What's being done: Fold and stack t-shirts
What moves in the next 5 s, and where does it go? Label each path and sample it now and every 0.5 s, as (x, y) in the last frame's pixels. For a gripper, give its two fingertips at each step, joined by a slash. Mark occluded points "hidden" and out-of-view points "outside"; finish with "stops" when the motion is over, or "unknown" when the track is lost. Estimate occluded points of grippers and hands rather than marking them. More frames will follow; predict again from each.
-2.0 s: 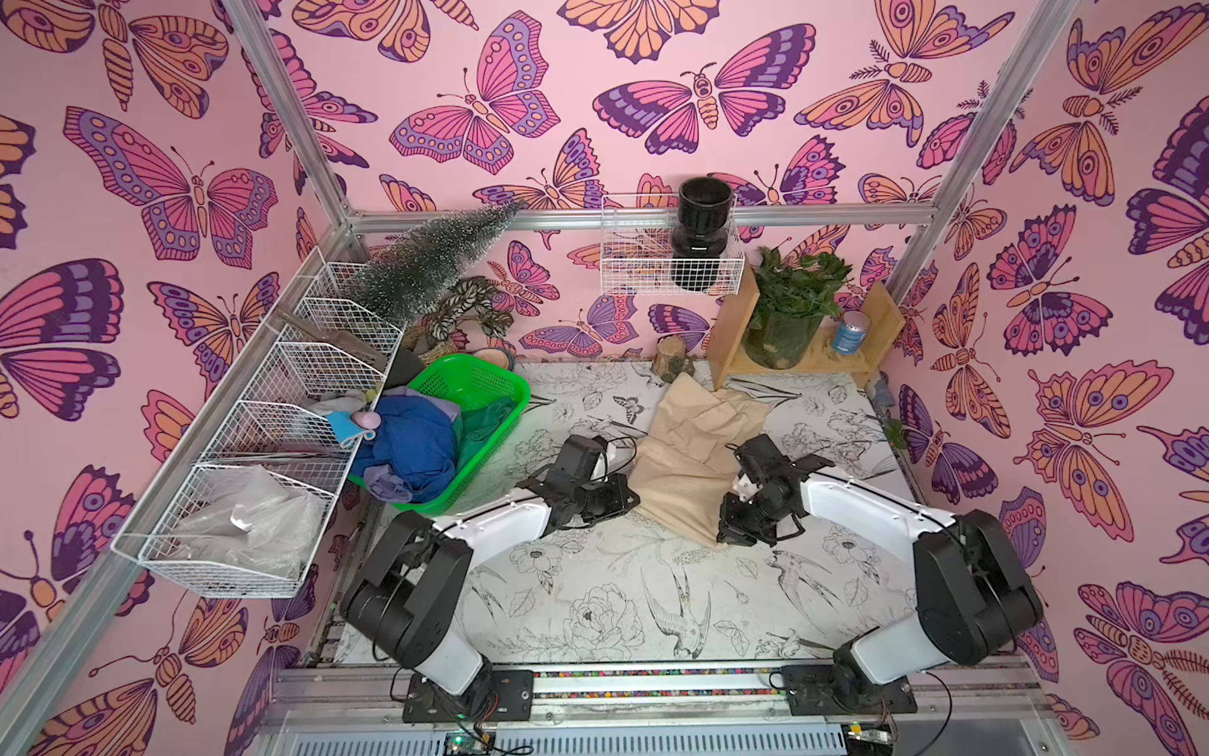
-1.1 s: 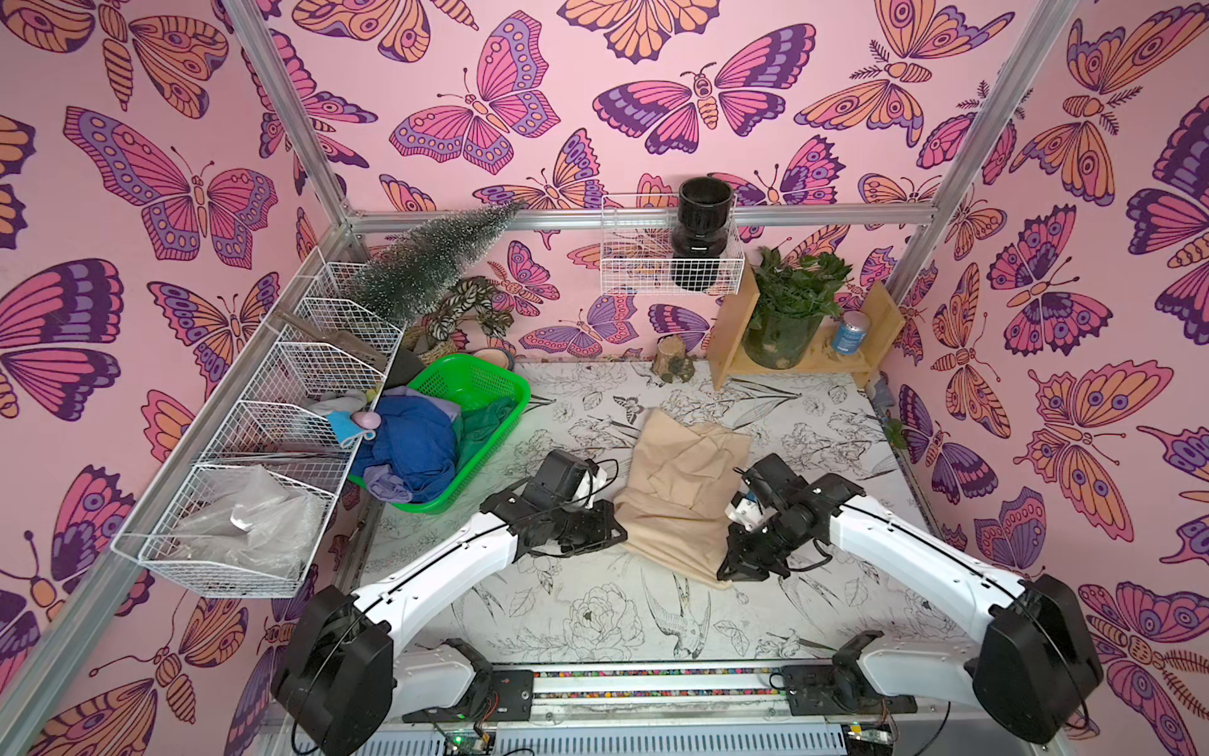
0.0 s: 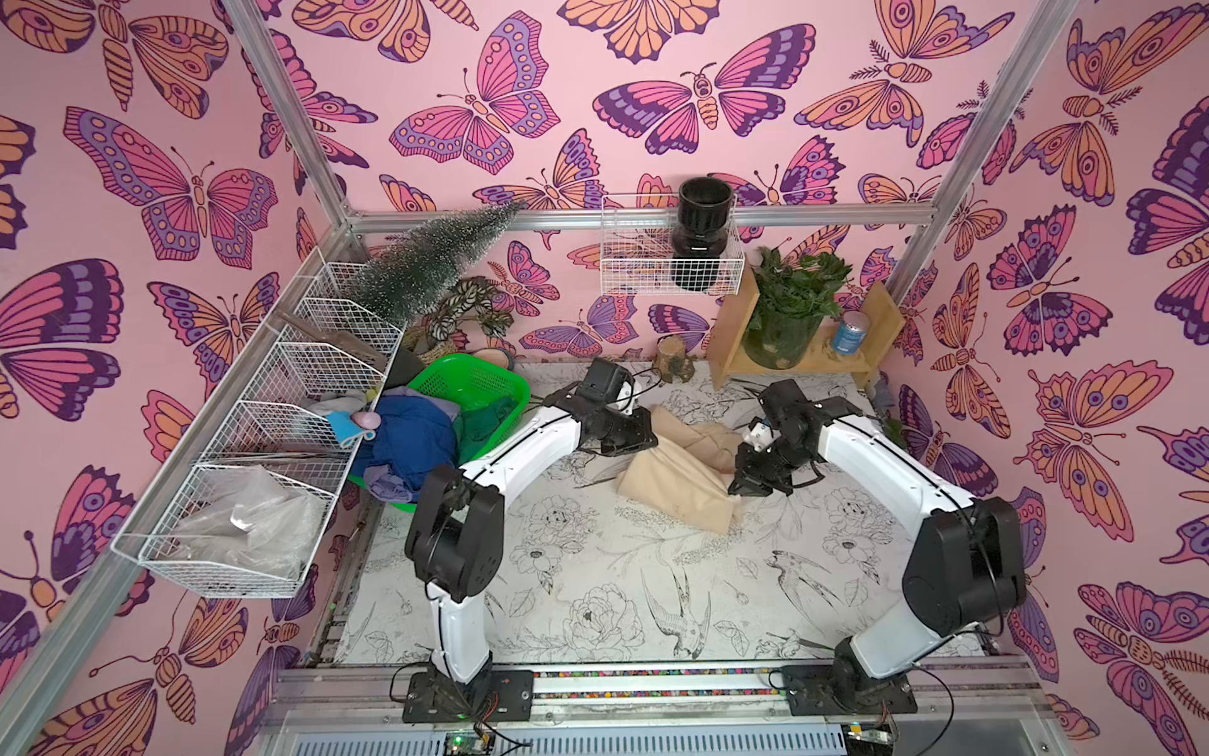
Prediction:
beige t-shirt: (686, 471) (684, 469) (687, 464) (685, 460) (684, 456) (684, 455) (686, 454) (686, 454) (686, 454) (686, 454) (735, 448)
robot's left gripper: (656, 443)/(657, 443) (659, 437)/(660, 437) (667, 420)/(668, 420) (658, 422)/(662, 421) (642, 416)/(654, 412) (611, 488)/(617, 486) (611, 507)/(617, 505) stops
robot's right gripper: (731, 492)/(732, 492) (730, 471)/(731, 472) (737, 452)/(738, 453) (733, 448)/(741, 454) (735, 451)/(744, 458) (719, 463)/(719, 463) (723, 430)/(723, 430) (731, 435)/(731, 435) (676, 452)/(676, 452) (660, 473)/(660, 473) (735, 472)/(735, 472)

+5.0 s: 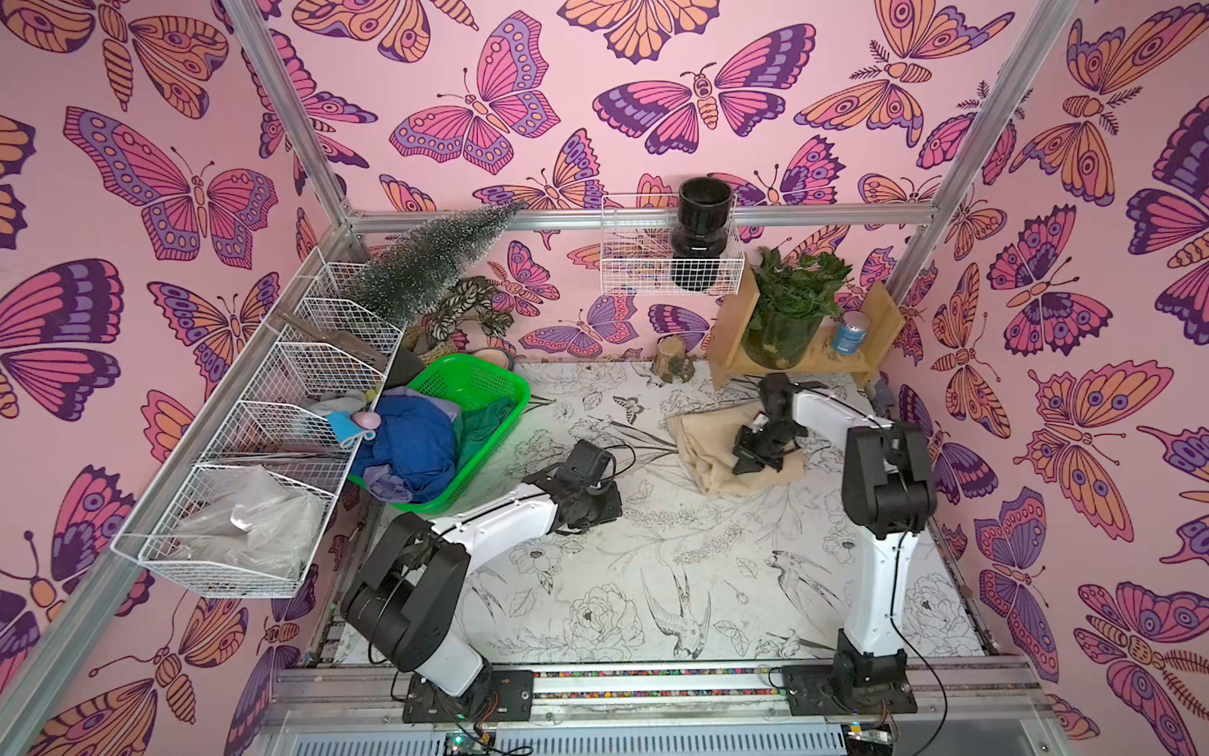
beige t-shirt: (735, 448) (789, 476) (803, 486) (804, 488) (821, 490) (836, 493) stops
robot's left gripper: (610, 510)/(617, 508) (612, 505)/(619, 504) (615, 513)/(622, 511) (623, 514)/(629, 512) (625, 512)/(632, 510) (624, 511)/(633, 509) (539, 468)/(589, 461) (419, 490)/(471, 476) (436, 475)/(484, 462) (444, 458)/(490, 447) (445, 458)/(491, 447)
robot's right gripper: (735, 472)/(735, 472) (837, 505)/(837, 505) (773, 464)/(773, 465) (727, 497)/(727, 497) (783, 509)/(783, 509) (809, 518)/(809, 518) (813, 449)/(858, 471) (807, 495)/(855, 508) (798, 469)/(844, 474) (796, 460)/(842, 464) (800, 459)/(847, 464)

